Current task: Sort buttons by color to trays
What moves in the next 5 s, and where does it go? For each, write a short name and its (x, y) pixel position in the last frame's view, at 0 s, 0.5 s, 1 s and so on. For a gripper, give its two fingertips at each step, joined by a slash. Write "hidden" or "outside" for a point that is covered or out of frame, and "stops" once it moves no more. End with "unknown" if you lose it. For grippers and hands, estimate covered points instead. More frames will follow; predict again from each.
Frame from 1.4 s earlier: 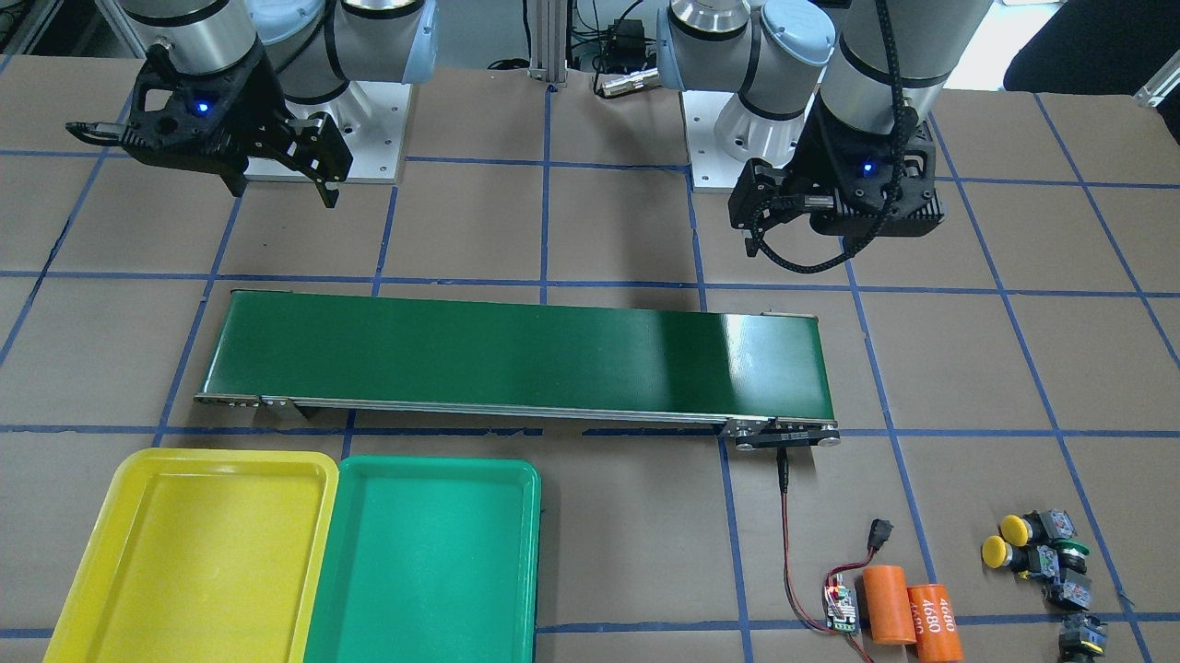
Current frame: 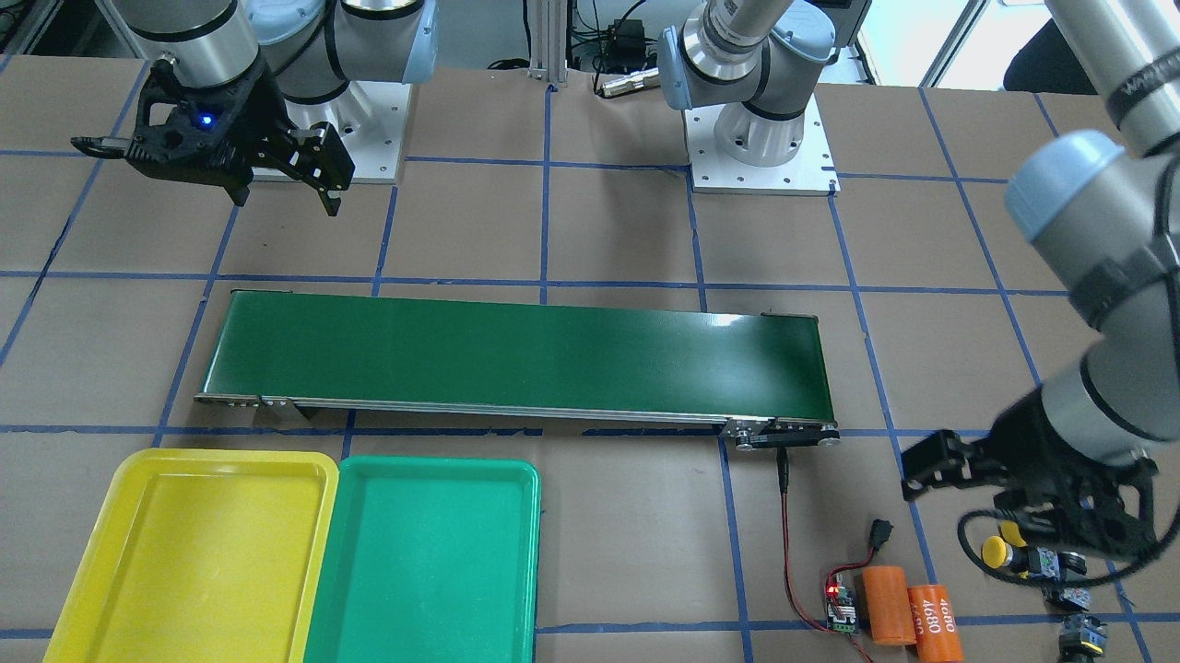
orange cylinder with white lettering: (935, 622) (935, 622) (935, 622) (936, 622) (941, 622) (947, 622) (957, 618) (912, 547) (843, 448) (799, 394) (778, 383)
robot's left gripper: (1001, 522)/(917, 508) (1050, 624)/(969, 619) (1013, 631)/(939, 623) (989, 627)/(919, 619) (982, 628)/(913, 617) (990, 631)/(922, 619) (967, 627)/(924, 619) (971, 579)/(933, 563) (890, 451)/(860, 420) (793, 402)/(776, 367) (768, 384)/(756, 352)

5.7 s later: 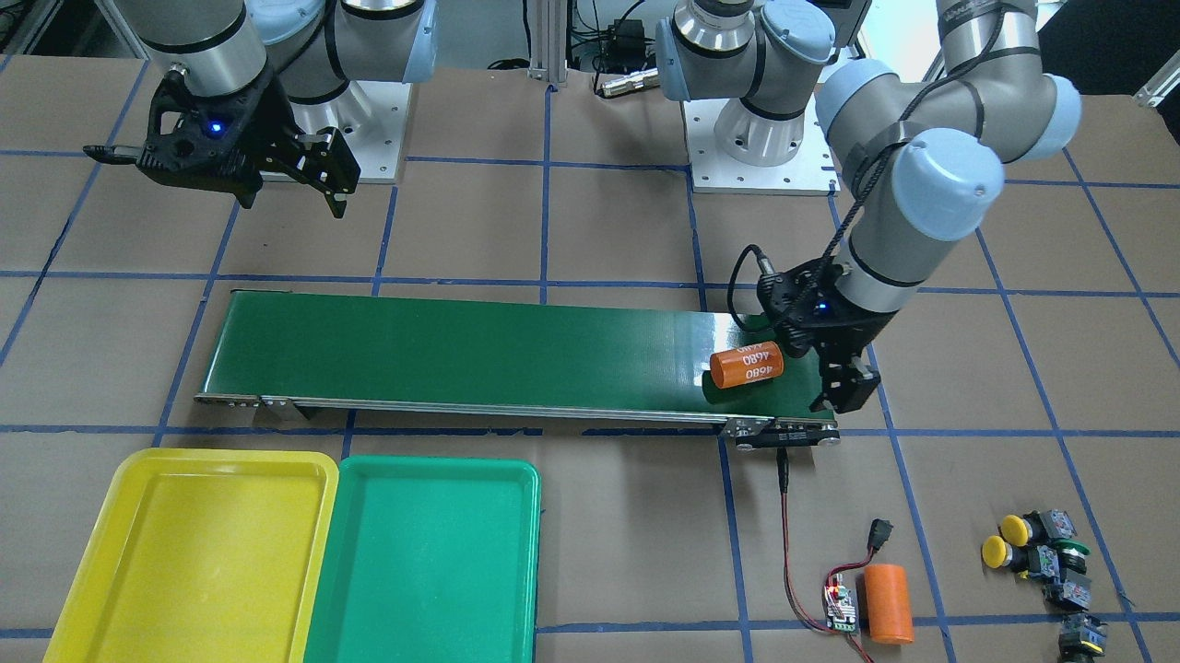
orange cylinder with white lettering: (747, 367) (729, 357) (711, 347) (695, 343) (682, 345) (668, 346) (654, 346) (640, 345) (626, 344) (612, 343) (597, 343)
plain orange cylinder: (887, 604) (887, 604) (887, 604) (887, 604) (888, 604) (886, 598) (847, 515) (807, 432) (770, 354) (759, 359) (748, 364)
robot's left gripper: (812, 406)/(781, 344) (938, 479)/(877, 413) (957, 571)/(885, 526) (956, 597)/(883, 575) (924, 599)/(855, 581) (902, 599)/(861, 588) (915, 528)/(878, 509) (882, 407)/(856, 373) (790, 367)/(771, 335) (780, 372)/(766, 341) (772, 381)/(751, 336)

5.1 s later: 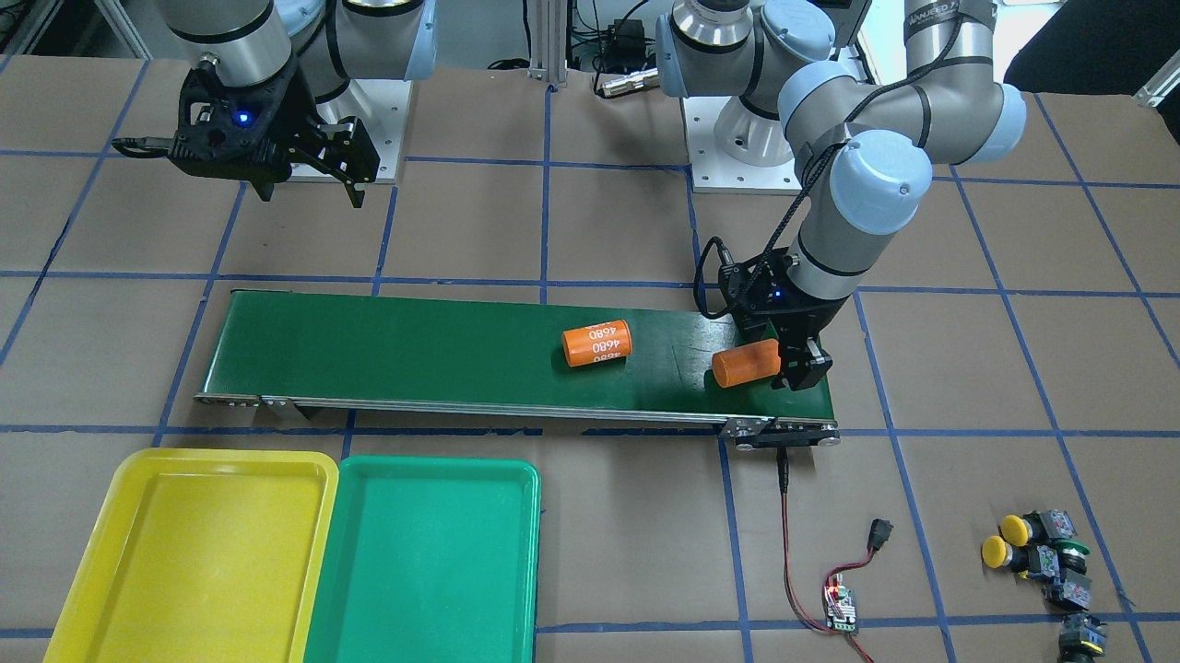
orange cylinder with white lettering: (596, 343) (581, 343) (567, 342) (553, 342) (540, 341) (527, 341) (514, 341) (500, 341) (486, 340) (472, 339) (459, 339)
plain orange cylinder: (747, 365) (727, 351) (709, 343) (698, 345) (687, 347) (675, 348) (662, 348) (647, 348) (634, 347) (621, 347) (608, 346)
green push button: (1080, 639) (1080, 639) (1080, 639) (1080, 639) (1080, 639) (1075, 636) (1047, 607) (1001, 557) (912, 486) (818, 413) (755, 370)
robot's left gripper: (774, 383)/(752, 334) (863, 406)/(827, 342) (1031, 488)/(981, 414) (1130, 576)/(1057, 522) (1120, 636)/(1048, 606) (1087, 643)/(1028, 624) (1076, 638)/(1050, 628) (1011, 548)/(987, 539) (891, 411)/(866, 407) (802, 362)/(778, 359) (772, 362)/(741, 356)

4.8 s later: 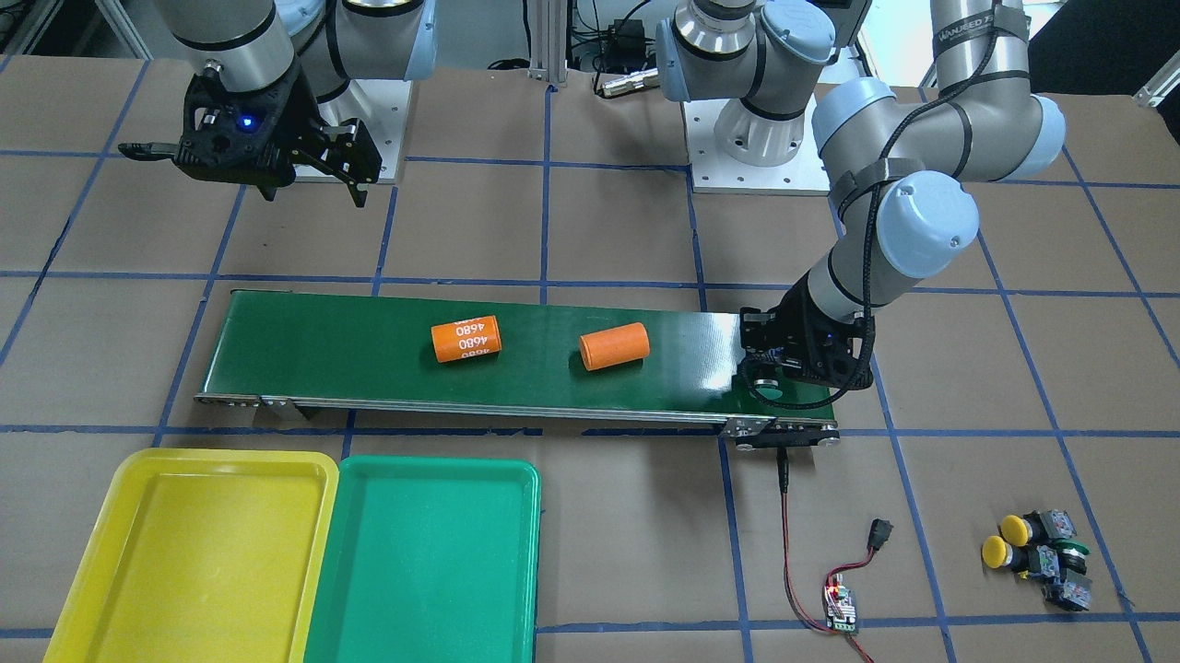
orange cylinder with white lettering: (465, 339) (452, 339) (440, 340) (426, 342) (412, 341) (397, 340) (382, 339) (368, 338) (354, 337) (340, 337) (326, 337)
plain orange cylinder: (614, 346) (601, 346) (587, 346) (574, 345) (560, 344) (545, 343) (531, 343) (518, 343) (504, 343) (491, 342) (477, 340)
green push button: (763, 370) (744, 370) (729, 370) (716, 369) (701, 368) (687, 367) (673, 367) (660, 367) (646, 367) (633, 366) (619, 365)
green push button: (1069, 576) (1069, 576) (1069, 576) (1069, 576) (1069, 576) (1069, 576) (1072, 573) (1080, 557) (1089, 542) (1039, 481) (938, 413)
robot's left gripper: (773, 360)/(750, 356) (808, 372)/(756, 364) (984, 435)/(913, 428) (1113, 571)/(1040, 558) (1140, 635)/(1066, 614) (1117, 627)/(1049, 606) (1092, 613)/(1029, 592) (1069, 602)/(1037, 591) (1099, 594)/(1068, 583) (1049, 524)/(1017, 515) (920, 420)/(886, 417)
robot's right gripper: (359, 201)/(277, 194) (360, 202)/(277, 195) (360, 202)/(278, 195) (362, 202)/(281, 195) (363, 202)/(282, 195) (361, 205)/(280, 197) (360, 209)/(280, 201) (362, 210)/(281, 202) (362, 211)/(282, 203) (366, 219)/(286, 211) (366, 242)/(287, 234)

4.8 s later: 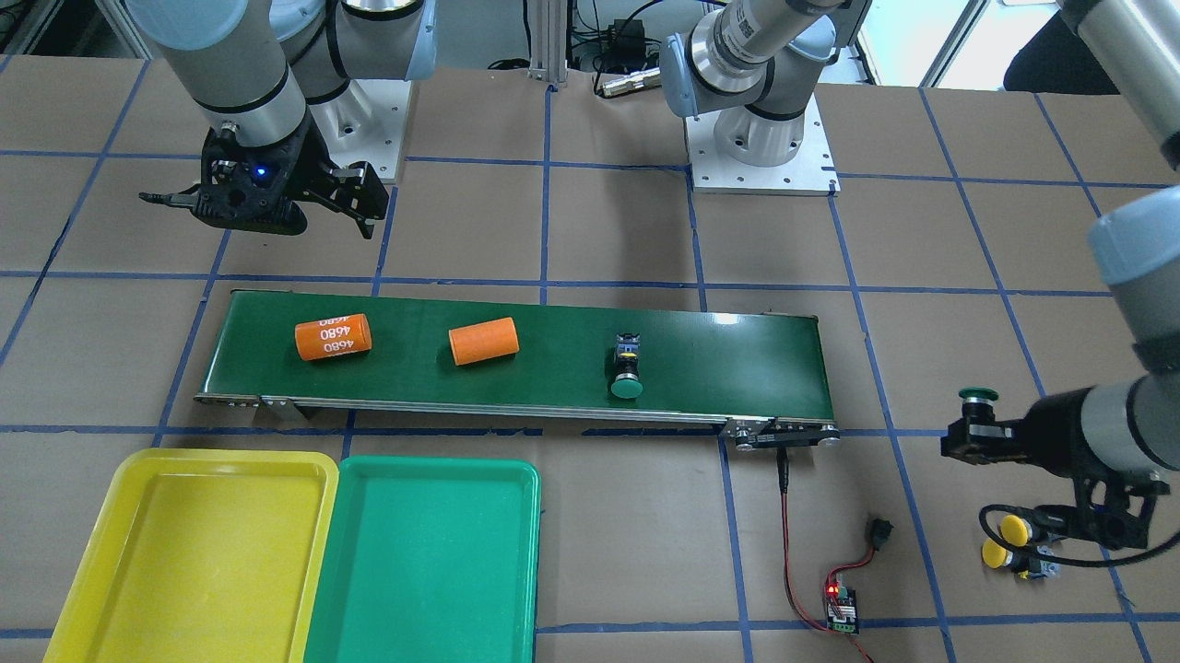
orange cylinder with white lettering: (332, 337) (318, 336) (303, 336) (289, 335) (275, 334) (260, 333) (245, 332) (230, 332) (213, 332) (196, 333) (151, 368)
plain orange cylinder: (483, 341) (469, 340) (455, 339) (440, 339) (426, 339) (412, 339) (397, 338) (383, 337) (371, 337) (358, 337) (345, 336)
green push button: (625, 365) (611, 365) (597, 365) (583, 364) (569, 363) (556, 363) (541, 362) (527, 361) (514, 361) (502, 361) (492, 360)
green push button: (977, 422) (884, 400) (791, 378) (742, 367) (729, 366) (716, 364) (702, 364) (688, 363) (675, 363) (662, 363) (650, 363)
robot's left gripper: (975, 455)/(942, 449) (859, 399)/(827, 399) (784, 400)/(753, 400) (763, 385)/(727, 386) (824, 394)/(756, 397) (993, 478)/(916, 475) (1073, 549)/(1000, 511) (1059, 577)/(1000, 518) (1043, 581)/(996, 516) (1030, 588)/(988, 522) (1024, 595)/(986, 536)
robot's right gripper: (367, 232)/(288, 224) (368, 247)/(289, 239) (388, 259)/(310, 252) (416, 277)/(338, 271) (432, 290)/(355, 284) (471, 308)/(395, 304) (514, 322)/(442, 314) (538, 333)/(469, 323) (544, 344)/(477, 333) (533, 349)/(479, 340) (512, 346)/(489, 341)

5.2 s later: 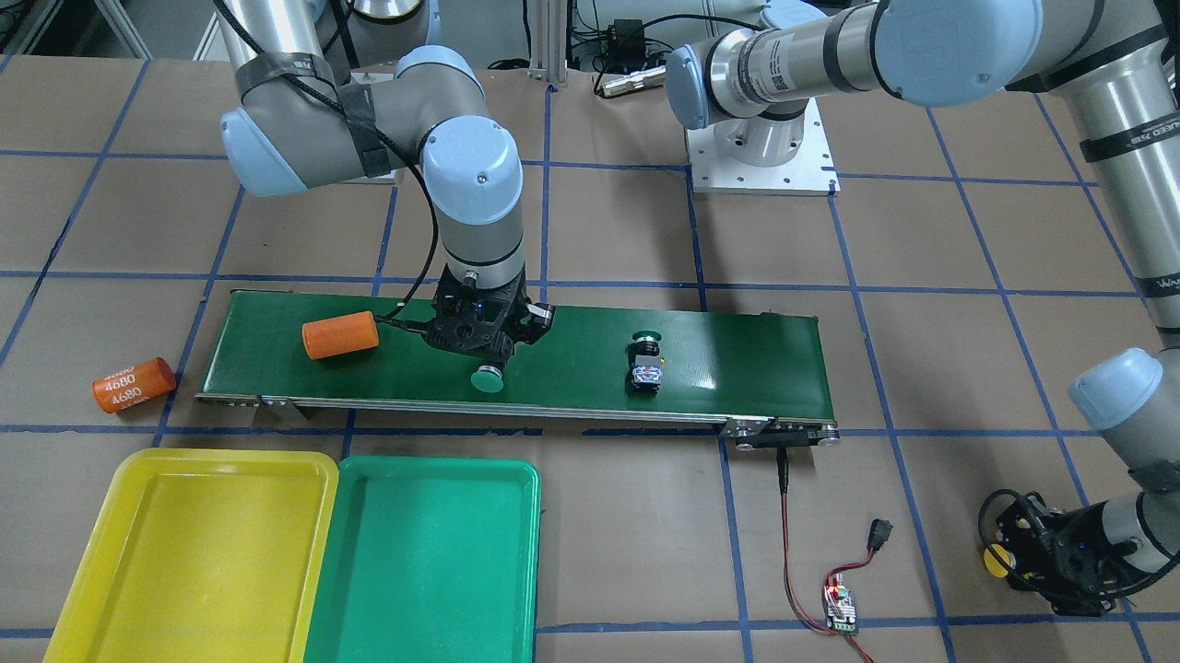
plain orange cylinder: (339, 335) (324, 335) (309, 335) (295, 335) (282, 335) (267, 333) (253, 332) (241, 330) (231, 328) (211, 337) (189, 348)
green push button: (489, 359) (446, 420) (403, 482) (376, 517) (365, 528) (365, 535) stops
green push button: (645, 363) (632, 361) (618, 360) (606, 359) (593, 359) (580, 358) (566, 358) (554, 357) (543, 357) (531, 357) (519, 357)
yellow push button: (1018, 558) (974, 505) (931, 452) (860, 403) (777, 368) (760, 373) (743, 379) (727, 380) (713, 378) (702, 378) (693, 378)
robot's left gripper: (1012, 585)/(987, 546) (1012, 562)/(991, 536) (950, 484)/(928, 468) (853, 399)/(831, 396) (779, 377)/(757, 378) (764, 382)/(746, 382) (777, 382)/(725, 381) (844, 415)/(774, 408) (1038, 505)/(964, 483) (1092, 570)/(1026, 516) (1062, 562)/(1012, 501)
robot's right gripper: (503, 351)/(478, 346) (417, 404)/(391, 397) (408, 485)/(382, 479) (405, 505)/(377, 501) (386, 506)/(359, 504) (391, 510)/(339, 504) (387, 472)/(307, 463) (370, 360)/(285, 343) (399, 309)/(318, 291) (480, 346)/(406, 328) (519, 373)/(449, 355)

